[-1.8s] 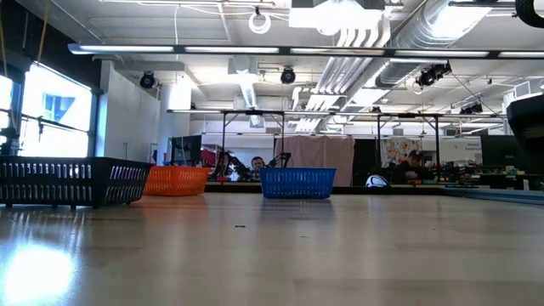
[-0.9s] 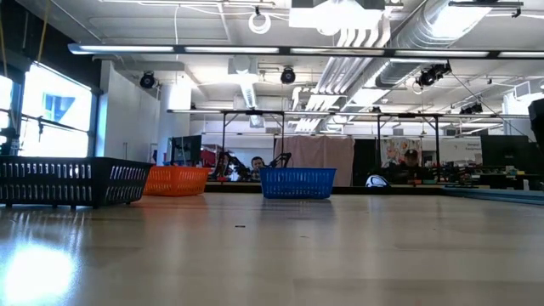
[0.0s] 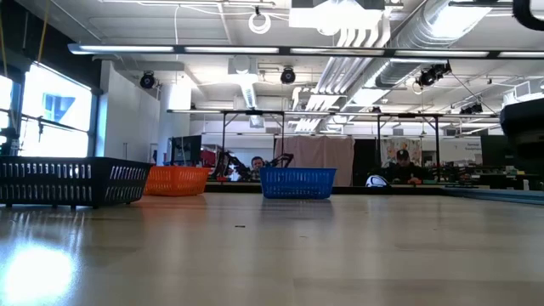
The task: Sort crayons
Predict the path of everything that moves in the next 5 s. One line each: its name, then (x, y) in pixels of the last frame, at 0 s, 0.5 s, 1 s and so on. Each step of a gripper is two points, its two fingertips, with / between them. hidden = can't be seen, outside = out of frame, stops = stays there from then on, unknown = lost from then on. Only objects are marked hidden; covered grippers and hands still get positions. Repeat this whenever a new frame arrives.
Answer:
red crayon: hidden hidden (387, 129) (303, 144) (281, 160) hidden hidden hidden hidden hidden hidden
robot's right gripper: outside outside (355, 122)/(354, 122) (292, 138)/(292, 138) (272, 143)/(272, 143) (307, 150)/(307, 153) (540, 153)/(528, 161) outside outside outside outside

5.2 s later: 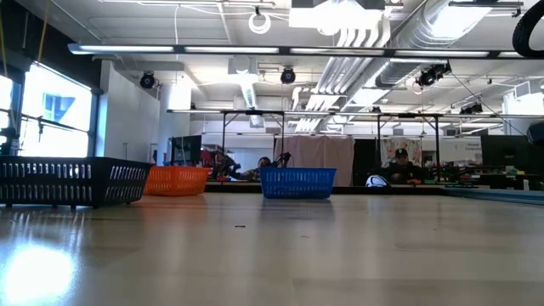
dark crayon: hidden hidden hidden hidden (295, 107) (194, 119) hidden hidden hidden hidden hidden
robot's right gripper: outside outside outside outside (297, 114)/(297, 113) (196, 120)/(196, 120) (97, 79)/(98, 79) (93, 94)/(96, 97) (167, 122)/(169, 128) (310, 139)/(308, 147) outside/(522, 207)

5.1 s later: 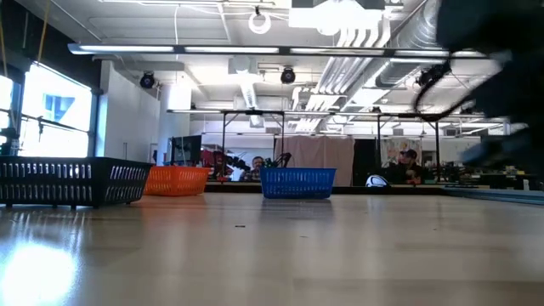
yellow crayon: hidden hidden hidden hidden hidden hidden (415, 124) (258, 93) (195, 96) (180, 112) hidden
robot's right gripper: outside outside outside outside outside outside (365, 115)/(364, 115) (236, 80)/(236, 80) (180, 68)/(180, 68) (174, 86)/(174, 86) (174, 110)/(176, 111)

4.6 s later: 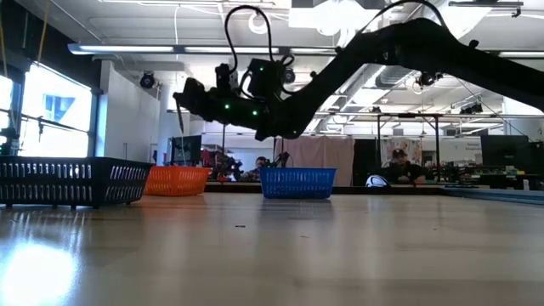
robot's right gripper: (175, 92)/(176, 92) (173, 110)/(176, 112) (169, 70)/(170, 76) (234, 87)/(234, 93) (359, 89)/(353, 98) (420, 73)/(404, 85) outside outside outside outside (419, 125)/(418, 125)

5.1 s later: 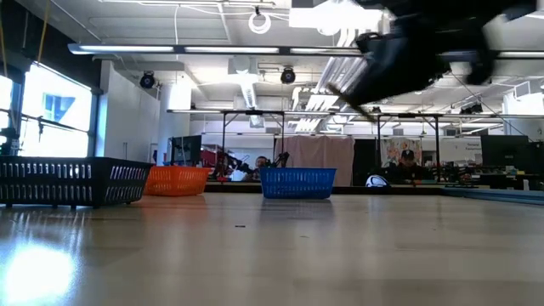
yellow crayon: (352, 104) (254, 103) (196, 112) (174, 123) hidden hidden hidden hidden hidden hidden hidden
robot's right gripper: (354, 109)/(353, 109) (247, 95)/(247, 95) (184, 103)/(185, 103) (172, 120)/(173, 120) (181, 133)/(185, 134) (181, 132)/(185, 133) (208, 127)/(208, 127) (383, 107)/(383, 107) outside outside outside

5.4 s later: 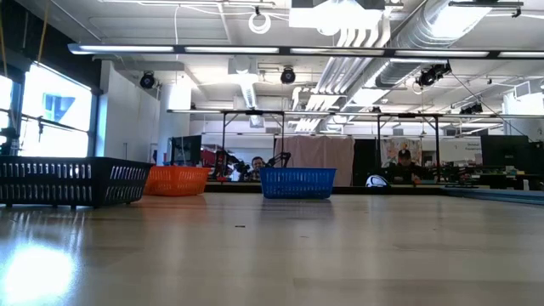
dark purple crayon: hidden hidden hidden hidden hidden hidden (352, 127) (198, 86) (120, 90) (103, 120) hidden
robot's right gripper: outside outside outside outside outside outside (303, 119)/(302, 119) (199, 77)/(200, 77) (120, 77)/(120, 77) (99, 105)/(102, 106) (123, 122)/(130, 123)

